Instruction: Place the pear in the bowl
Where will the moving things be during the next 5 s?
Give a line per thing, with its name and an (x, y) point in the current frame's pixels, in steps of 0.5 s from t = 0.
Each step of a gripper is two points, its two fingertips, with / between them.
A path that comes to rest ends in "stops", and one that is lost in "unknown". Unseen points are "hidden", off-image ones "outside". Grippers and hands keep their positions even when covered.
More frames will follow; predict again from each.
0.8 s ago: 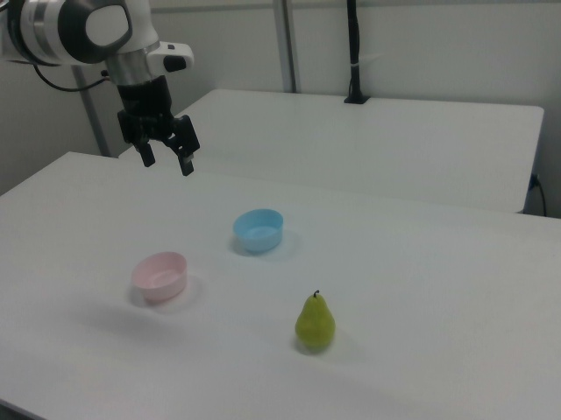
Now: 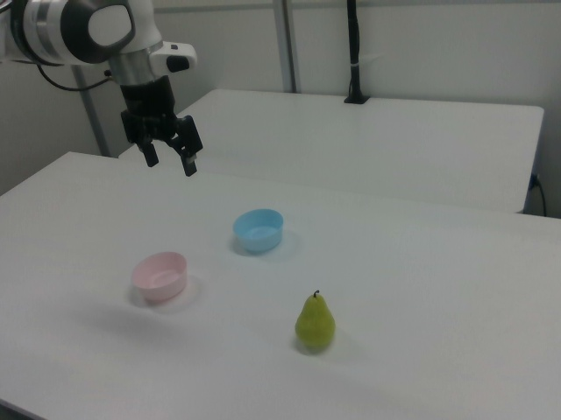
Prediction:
green pear: (315, 323) (315, 323) (315, 323) (315, 323) (315, 322) (316, 321) (316, 319) (281, 277) (242, 262) (203, 262) (164, 262)
gripper: (192, 174)/(158, 166) (240, 187)/(199, 180) (295, 235)/(249, 227) (332, 296)/(286, 285) (339, 320)/(294, 310) (340, 329)/(300, 322) (335, 328)/(303, 323) (307, 288)/(276, 283) (237, 250)/(212, 246) (179, 248)/(156, 245) (173, 266)/(150, 263)

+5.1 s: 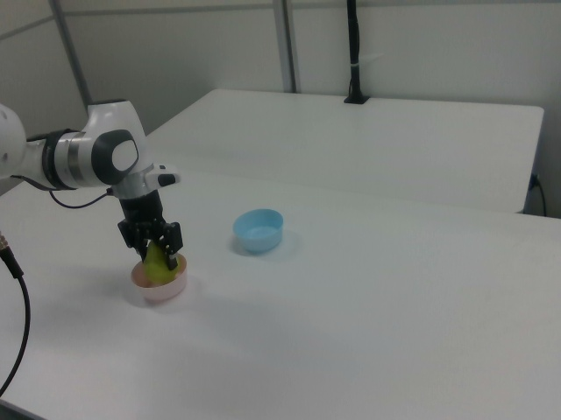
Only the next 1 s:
gripper: (173, 267)/(151, 264) (177, 264)/(146, 260) (180, 223)/(148, 220)

